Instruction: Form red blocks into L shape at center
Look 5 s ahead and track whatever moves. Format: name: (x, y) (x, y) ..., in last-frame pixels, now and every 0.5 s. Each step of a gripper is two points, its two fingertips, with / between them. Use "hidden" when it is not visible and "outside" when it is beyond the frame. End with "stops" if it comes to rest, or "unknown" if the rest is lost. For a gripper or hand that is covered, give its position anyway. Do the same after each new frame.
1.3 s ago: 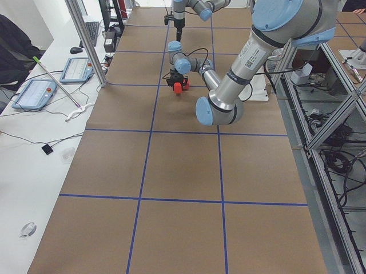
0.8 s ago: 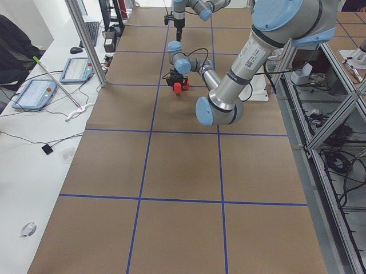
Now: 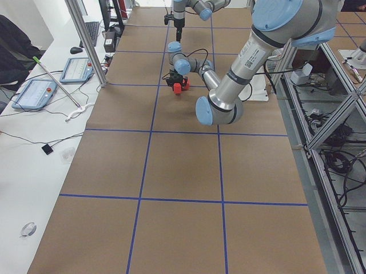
robot's left gripper: (181, 91)/(174, 91) (181, 91)/(174, 91) (181, 91)/(174, 91) (181, 91)/(174, 91) (181, 91)/(174, 91) (182, 90)/(172, 90) (183, 89)/(171, 89) (185, 85)/(172, 84) (194, 98)/(181, 93) (182, 124)/(173, 113) (168, 157)/(166, 141)
robot's right gripper: (179, 46)/(180, 39) (179, 46)/(180, 40) (179, 46)/(180, 40) (179, 46)/(180, 39) (179, 46)/(180, 39) (179, 46)/(180, 39) (179, 46)/(180, 39) (179, 46)/(180, 39) (176, 39)/(177, 33) (174, 22)/(174, 16) (175, 8)/(174, 3)

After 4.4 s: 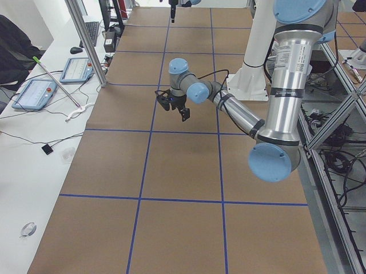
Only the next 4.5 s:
robot's left gripper: (184, 120)/(175, 109) (170, 152)/(167, 137) (161, 174)/(162, 155) (158, 180)/(160, 161) (156, 185)/(156, 164) (156, 185)/(156, 165) (158, 185)/(158, 165) (162, 184)/(161, 163) stops
robot's right gripper: (174, 24)/(174, 18) (175, 9)/(174, 4) (175, 6)/(175, 1) (175, 5)/outside (175, 4)/outside (179, 5)/(179, 1) stops

